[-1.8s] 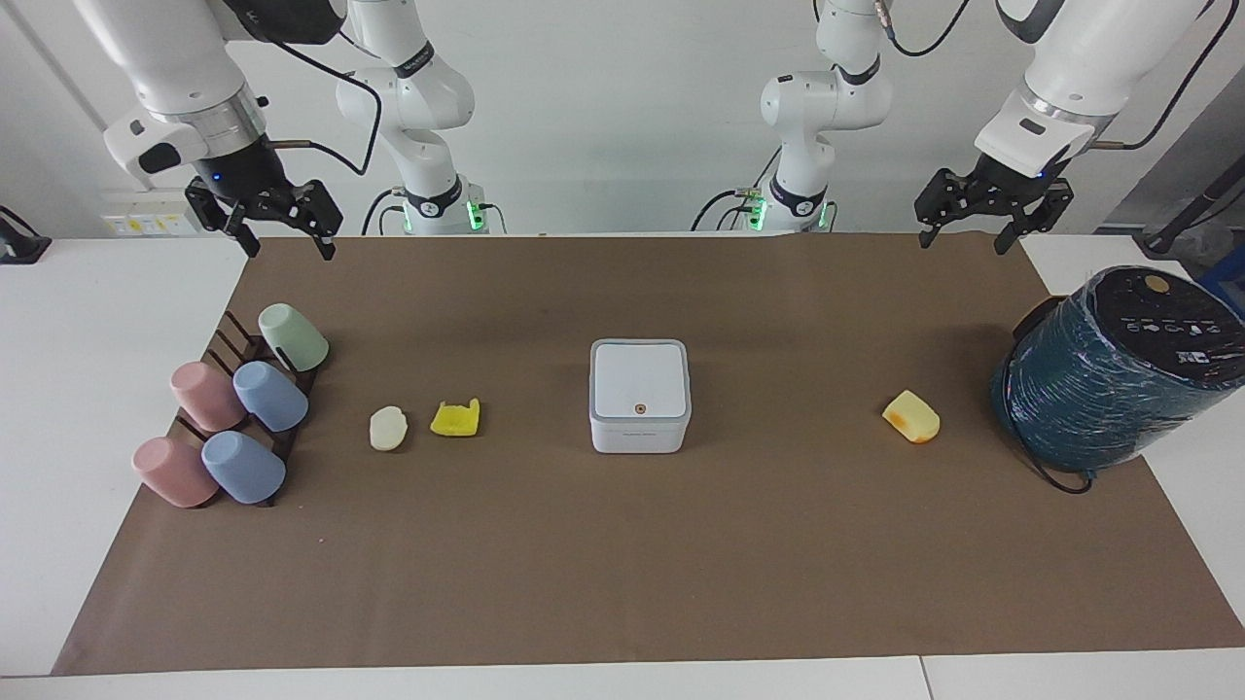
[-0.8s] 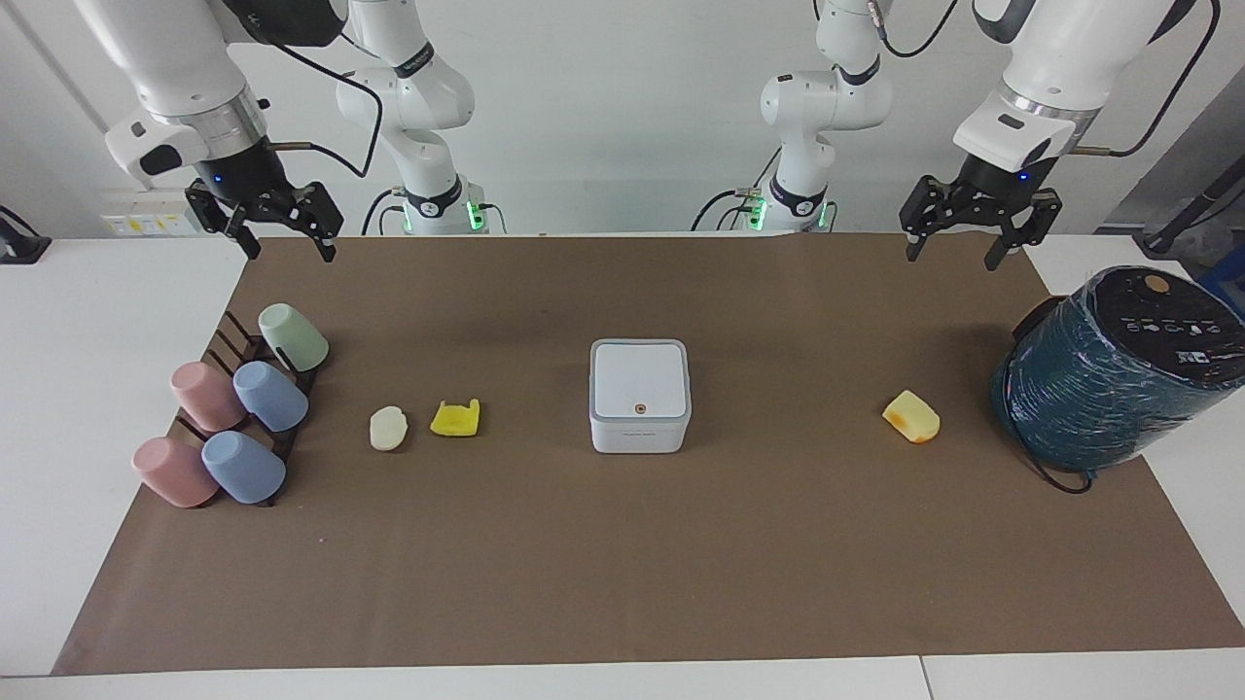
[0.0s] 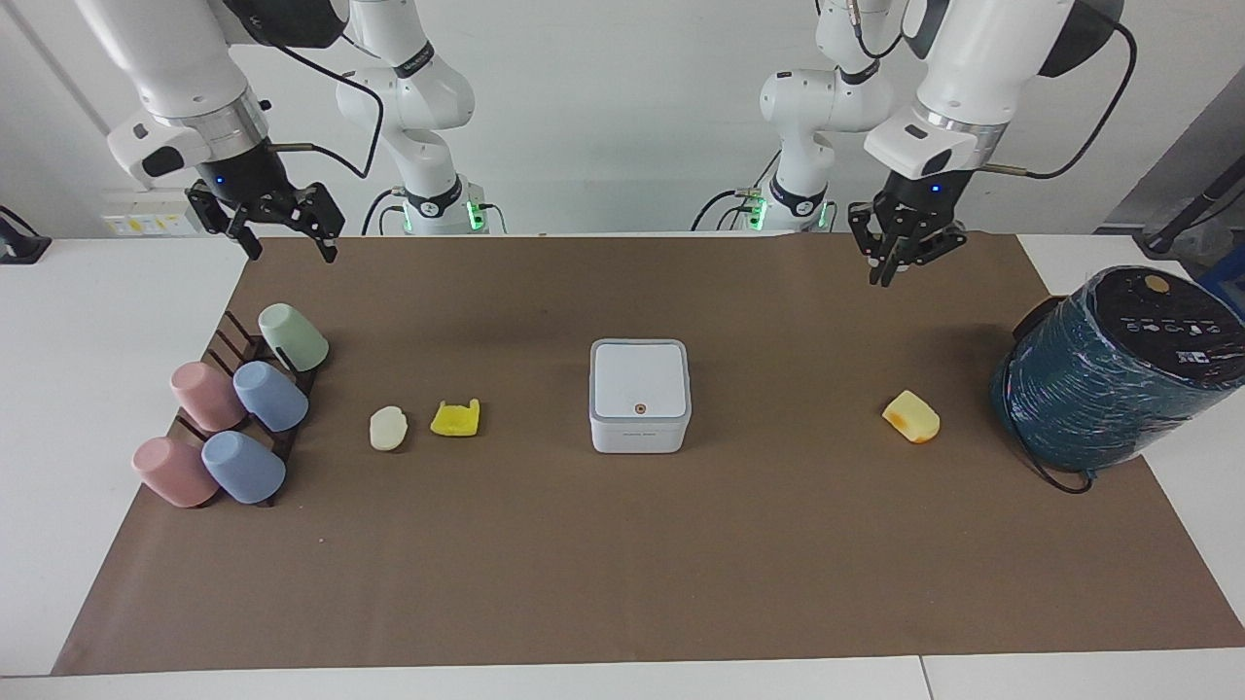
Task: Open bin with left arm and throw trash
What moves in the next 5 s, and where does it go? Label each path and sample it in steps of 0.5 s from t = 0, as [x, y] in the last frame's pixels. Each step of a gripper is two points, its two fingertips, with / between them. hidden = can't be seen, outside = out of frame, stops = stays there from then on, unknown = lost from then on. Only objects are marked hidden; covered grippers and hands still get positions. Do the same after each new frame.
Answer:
off-white food scrap: [387, 428] [387, 428] [387, 428] [387, 428] [387, 430] [385, 424] [379, 371] [447, 346] [525, 354] [626, 373] [613, 391]
robot's left gripper: [809, 286]/[810, 286] [709, 329]/[710, 329] [669, 377]/[670, 377] [651, 405]/[652, 406] [627, 416]/[628, 416] [625, 412]/[626, 412] [651, 357]/[652, 357] [710, 321]/[726, 326] [787, 352]/[849, 358] [850, 393]/[907, 397] [895, 419]/[951, 424]
robot's right gripper: [259, 260]/[329, 263] [276, 319]/[343, 321] [312, 408]/[372, 408] [343, 428]/[398, 424] [359, 428]/[398, 426] [380, 429]/[391, 428] [376, 371]/[383, 370] [462, 346]/[469, 346] [585, 362]/[591, 363] [626, 369]/[633, 371] [606, 362]/[644, 373]

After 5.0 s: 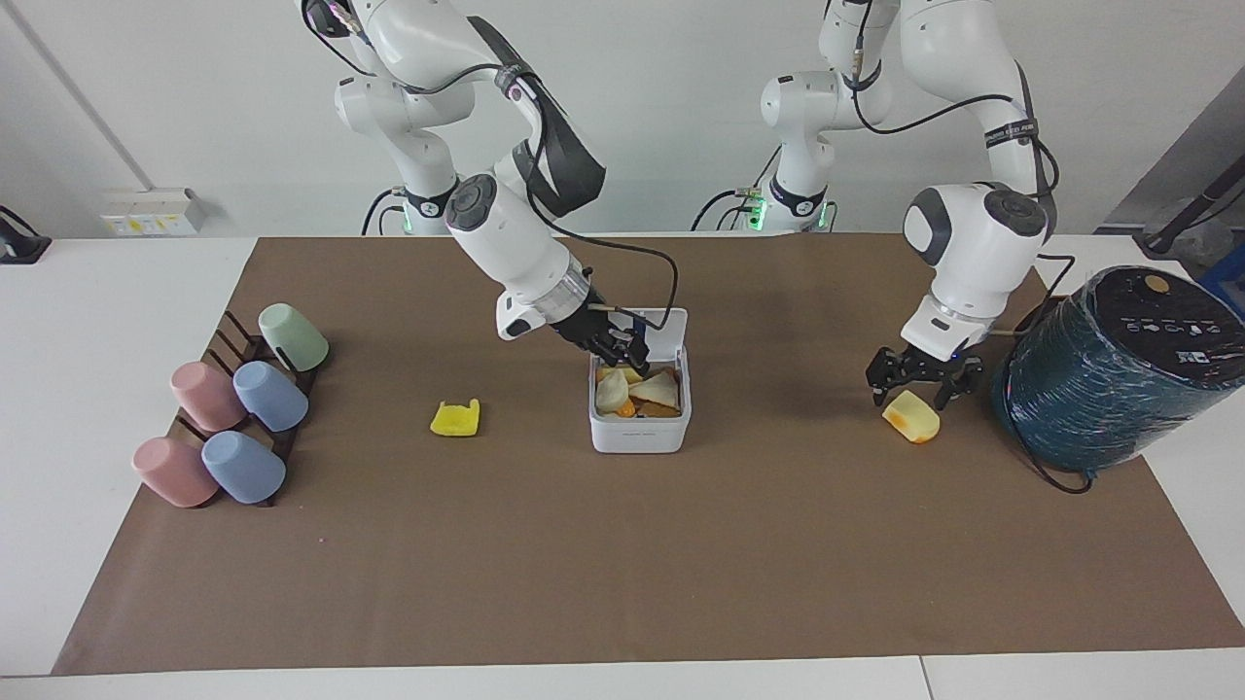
yellow peel scrap: [455, 418] [455, 418] [455, 418] [454, 418] [450, 417] [440, 403] [477, 379] [568, 360] [612, 364] [628, 377] [624, 408]
yellow-orange fruit piece: [910, 416] [901, 421] [890, 426] [817, 420] [711, 397] [664, 389] stops
robot's left gripper: [895, 419]/[951, 424] [887, 426]/[935, 435] [887, 435]/[891, 437] [815, 434]/[818, 435] [713, 410]/[716, 411] [637, 376]/[659, 386] [675, 353]/[730, 374] [833, 313]/[895, 321] [899, 276]/[966, 276] [915, 250]/[986, 250] [917, 253]/[989, 253]
robot's right gripper: [606, 362]/[644, 373] [486, 405]/[540, 410] [416, 415]/[470, 409] [423, 425]/[474, 420] [438, 425]/[460, 424] [445, 417]/[448, 417] [463, 381]/[467, 381] [592, 368]/[595, 369] [626, 374]/[642, 377] [608, 368]/[655, 376] [477, 393]/[539, 397]

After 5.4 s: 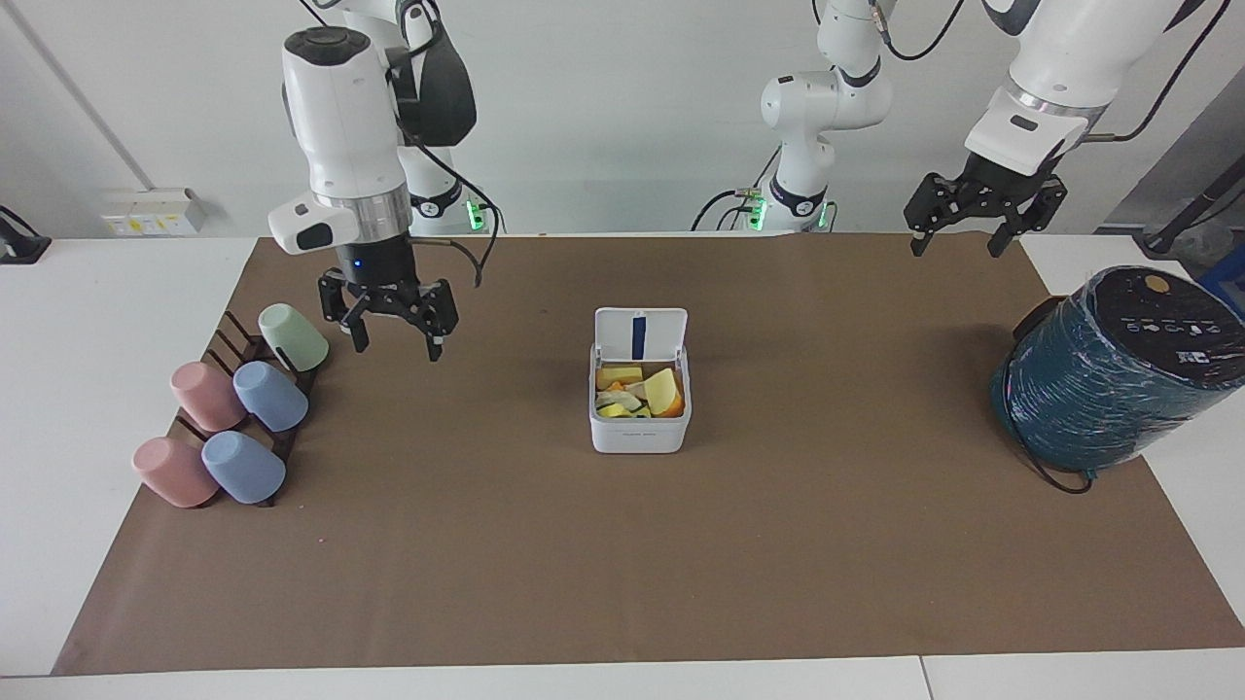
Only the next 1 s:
robot's left gripper: [917, 253]/[989, 254] [925, 255]/[996, 255] [942, 267]/[1012, 266]
robot's right gripper: [362, 344]/[430, 353] [313, 284]/[379, 297] [226, 249]/[297, 258]

